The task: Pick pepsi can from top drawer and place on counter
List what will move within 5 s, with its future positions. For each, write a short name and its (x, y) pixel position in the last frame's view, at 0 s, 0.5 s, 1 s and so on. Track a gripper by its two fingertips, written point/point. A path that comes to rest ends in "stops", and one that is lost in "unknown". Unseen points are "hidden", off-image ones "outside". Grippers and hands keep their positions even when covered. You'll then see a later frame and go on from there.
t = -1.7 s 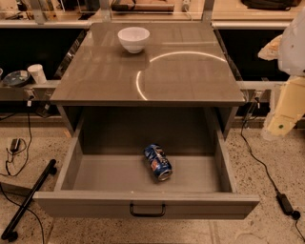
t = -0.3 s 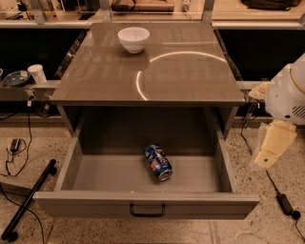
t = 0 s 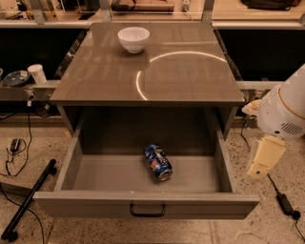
robot gripper: (252, 179)/(243, 110) (246, 179)/(235, 110) (233, 180)/(220, 109) (217, 180)/(201, 107) (200, 181)/(183, 105) (199, 164)/(183, 94) (197, 152)/(183, 87) (193, 146)/(184, 82) (186, 145)/(192, 79) (181, 143)/(197, 77) (181, 142)/(200, 76)

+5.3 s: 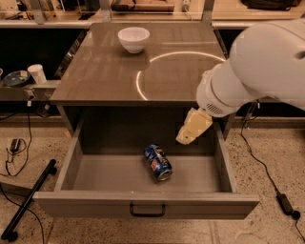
robot gripper: (181, 142)/(203, 75) (177, 138)/(203, 71) (169, 139)/(196, 71) (160, 140)/(188, 72) (159, 140)/(187, 74) (158, 140)/(186, 76) (174, 143)/(206, 75) (185, 138)/(224, 75) (188, 137)/(231, 75) (182, 137)/(224, 76) (168, 139)/(208, 78)

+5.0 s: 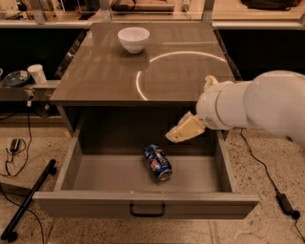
robot gripper: (168, 139)/(208, 78) (161, 140)/(200, 80) (157, 145)/(195, 86) (158, 152)/(197, 95) (160, 158)/(199, 104) (160, 163)/(199, 111) (160, 164)/(198, 111) (157, 164)/(195, 111) (152, 165)/(189, 113) (147, 163)/(183, 113) (143, 159)/(177, 112)

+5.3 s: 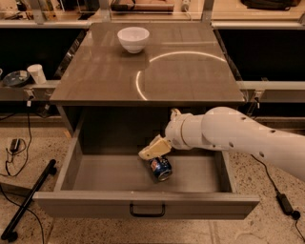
robot gripper: (141, 155)/(173, 111) (140, 157)/(173, 112) (141, 161)/(174, 115) (142, 165)/(176, 121) (142, 169)/(177, 127) (142, 176)/(176, 136) (142, 178)/(176, 139) (142, 177)/(176, 139) (142, 176)/(175, 140) (142, 174)/(175, 141) (145, 171)/(172, 144)

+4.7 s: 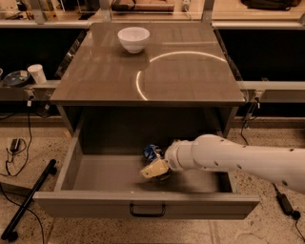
blue pepsi can: (158, 162) (158, 157) (157, 152) (157, 150) (158, 149) (158, 147) (158, 144) (156, 137) (154, 129) (152, 121) (150, 115)
robot gripper: (142, 174)/(174, 142) (146, 169)/(171, 145) (150, 164)/(168, 148) (150, 164)/(169, 147) (151, 163)/(169, 146) (151, 161)/(169, 144) (152, 159)/(170, 140) (150, 153)/(168, 133) (149, 146)/(167, 125) (148, 138)/(165, 117) (146, 133)/(163, 111)

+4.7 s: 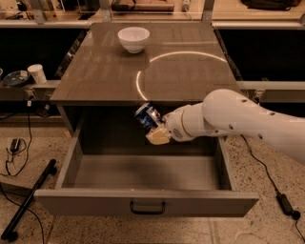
blue pepsi can: (152, 121) (148, 112) (146, 103) (143, 96) (141, 84) (141, 81) (144, 75) (148, 69) (153, 67) stops
robot gripper: (148, 138)/(165, 117) (145, 130)/(161, 108) (143, 123)/(159, 99) (141, 116)/(157, 90) (140, 105)/(156, 78) (141, 102)/(156, 75) (144, 95)/(159, 69) (148, 89)/(162, 64) (152, 85)/(165, 63) stops

